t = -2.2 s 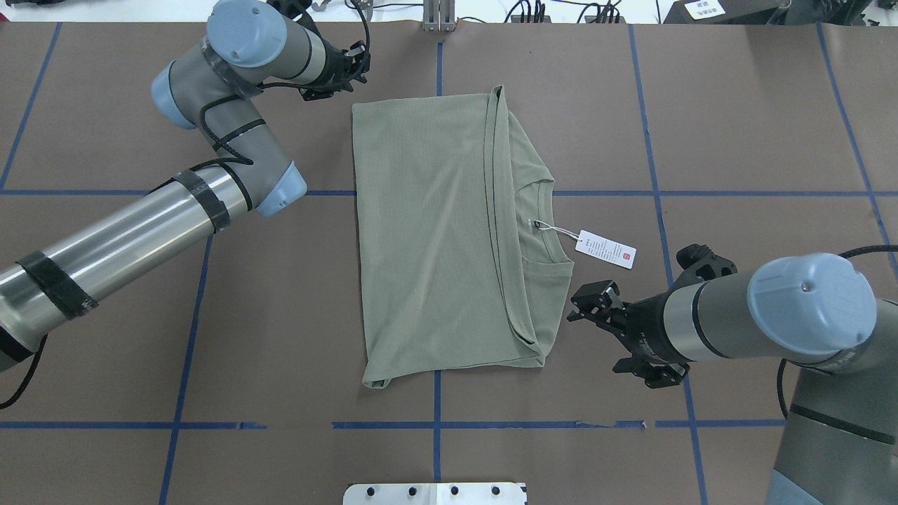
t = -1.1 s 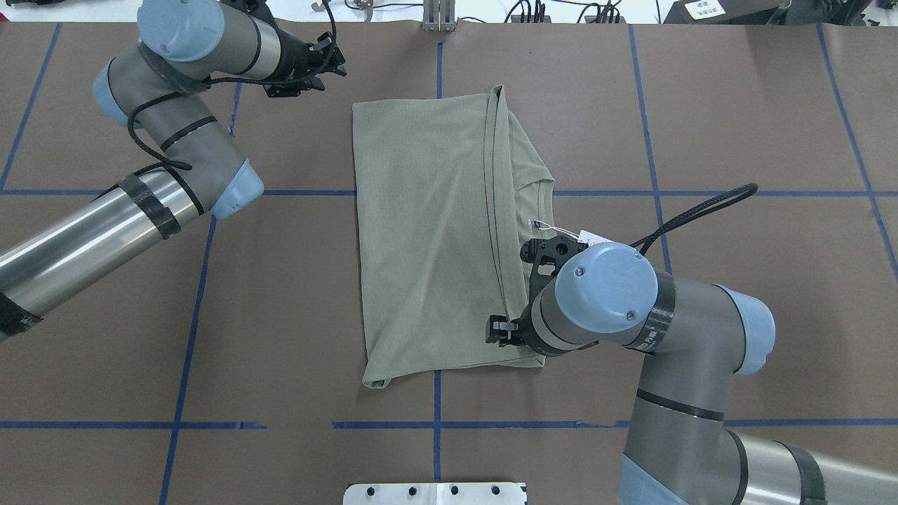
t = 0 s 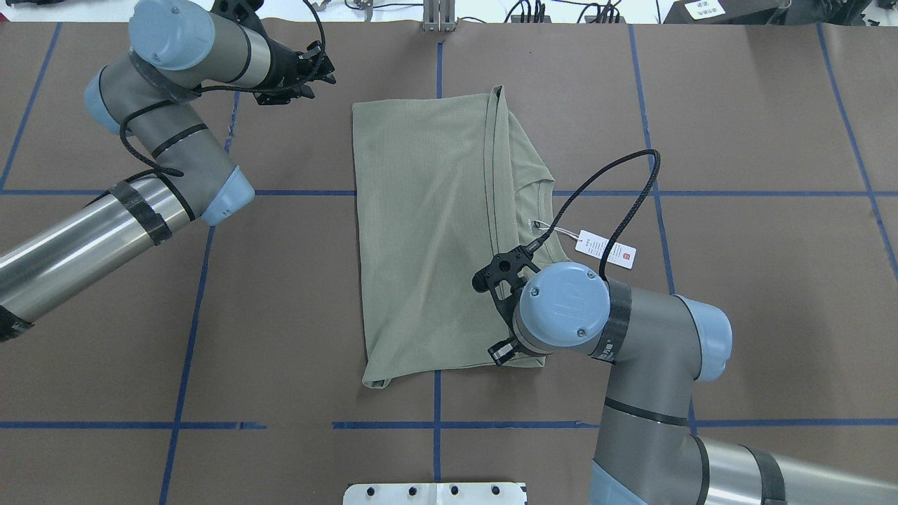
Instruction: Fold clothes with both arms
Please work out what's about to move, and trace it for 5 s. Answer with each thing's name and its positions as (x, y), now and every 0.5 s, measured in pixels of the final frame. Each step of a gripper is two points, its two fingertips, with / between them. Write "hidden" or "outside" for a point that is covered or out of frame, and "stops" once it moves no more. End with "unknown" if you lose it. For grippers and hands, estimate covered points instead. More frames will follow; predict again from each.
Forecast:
robot's right gripper: (515, 345)/(531, 334) (526, 337)/(526, 336) (563, 341)/(564, 341) (565, 363)/(587, 352) (533, 356)/(587, 341) (517, 333)/(566, 360) (518, 332)/(560, 369) (522, 337)/(559, 369) (531, 345)/(551, 362) (534, 350)/(539, 354) (531, 348)/(534, 351)

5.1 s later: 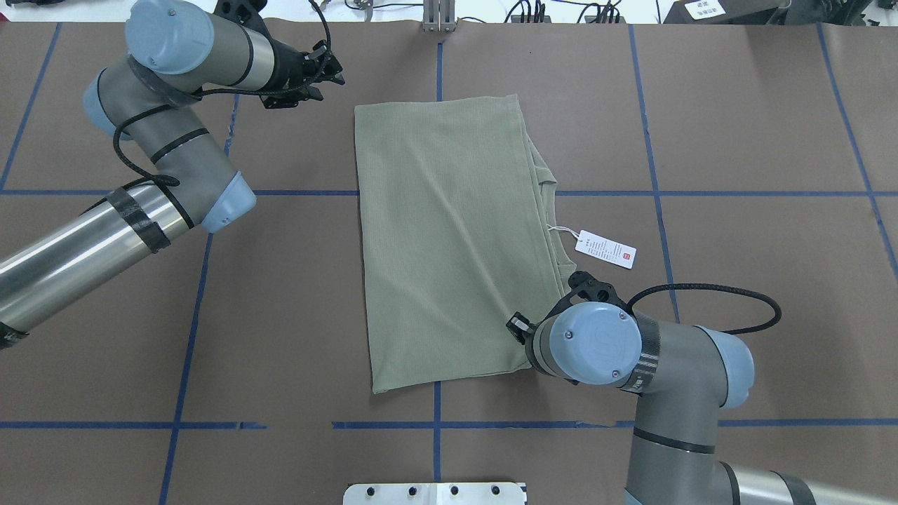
olive green shirt with tag: (456, 244) (457, 253) (463, 262) (463, 264) (463, 264) (463, 264) (465, 262) (470, 258) (471, 244) (471, 226) (469, 215)
robot's left gripper: (326, 108)/(346, 93) (348, 209)/(367, 189) (349, 335)/(370, 315) (362, 414)/(384, 393) (368, 415)/(388, 397) (374, 406)/(391, 390) (387, 389)/(388, 388) (389, 382)/(391, 381) (383, 250)/(384, 249) (376, 179)/(377, 178) (359, 142)/(370, 135)
robot's right gripper: (531, 347)/(534, 351) (524, 369)/(528, 372) (534, 376)/(538, 380) (536, 378)/(540, 381) (537, 378)/(540, 382) (537, 379)/(540, 383) (537, 380)/(540, 383) (564, 379)/(568, 383) (537, 266)/(540, 270) (528, 198)/(531, 202) (516, 166)/(524, 173)

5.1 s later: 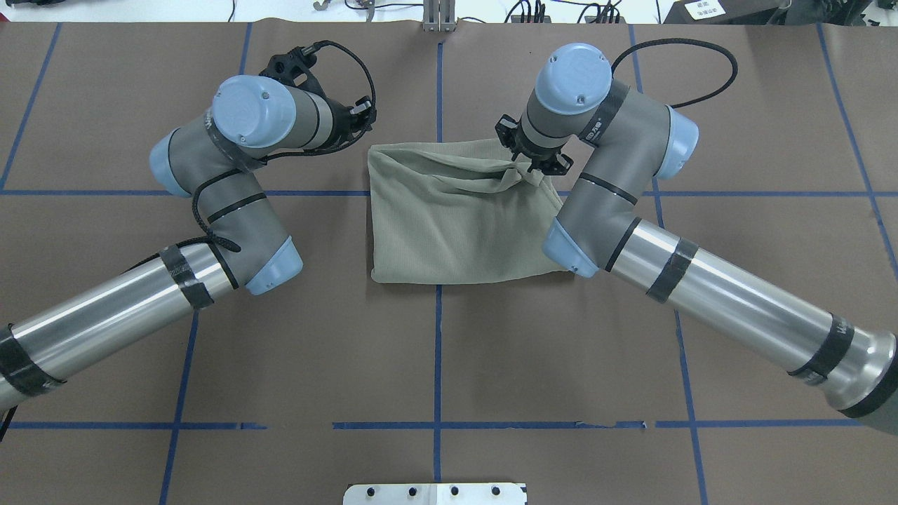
robot's left gripper: (355, 133)/(366, 126) (322, 99)/(347, 86) (259, 106)/(285, 97) (129, 117)/(156, 118) outside outside outside outside outside outside outside
robot's right gripper: (517, 159)/(529, 167) (553, 101)/(598, 115) (628, 91)/(673, 106) (747, 101)/(794, 111) (870, 158)/outside outside outside outside outside outside outside

